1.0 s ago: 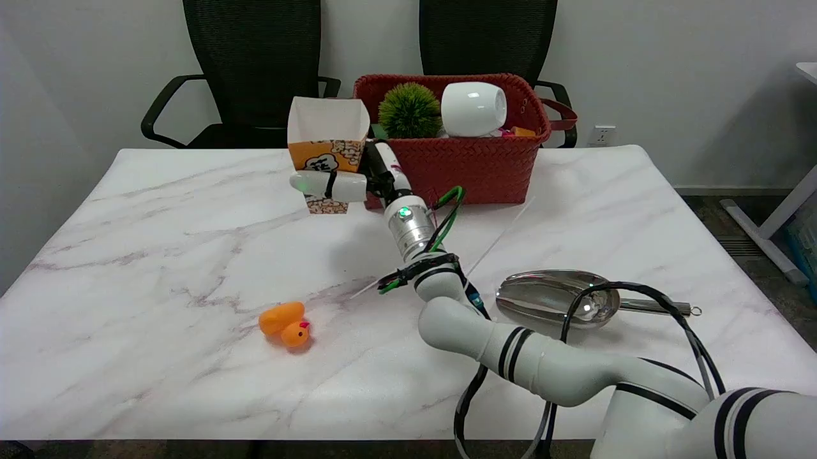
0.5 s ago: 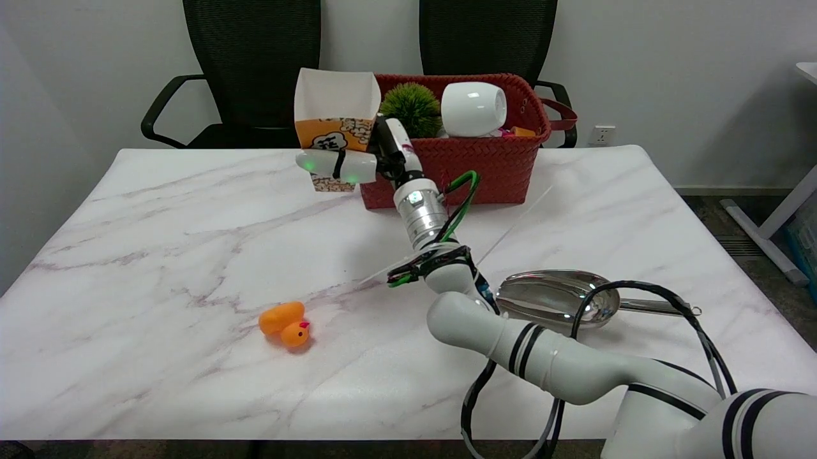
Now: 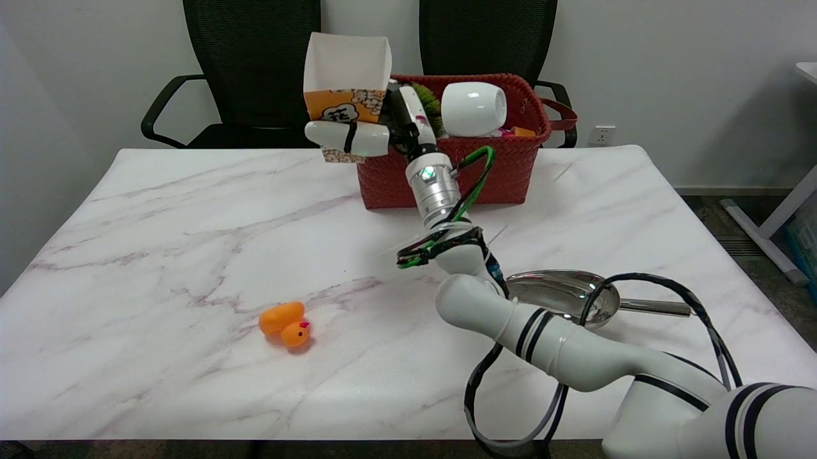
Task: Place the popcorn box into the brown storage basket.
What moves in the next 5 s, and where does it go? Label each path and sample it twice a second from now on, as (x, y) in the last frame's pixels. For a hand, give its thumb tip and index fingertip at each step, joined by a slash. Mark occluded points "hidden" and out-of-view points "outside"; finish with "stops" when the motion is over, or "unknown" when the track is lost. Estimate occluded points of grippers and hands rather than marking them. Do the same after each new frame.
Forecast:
orange and white popcorn box: (346, 96) (362, 52) (383, 14) (421, 2) (455, 5) (488, 11) (486, 26) (487, 56) (478, 101) stops
white robot hand: (308, 131)/(354, 83) (322, 87)/(373, 32) (347, 48)/(398, 0) (386, 23)/(434, 0) (420, 24)/(467, 0) (453, 32)/(499, 0) (452, 46)/(493, 0) (451, 60)/(497, 10) (447, 71)/(520, 10) (448, 52)/(526, 0) (506, 13)/(613, 0)

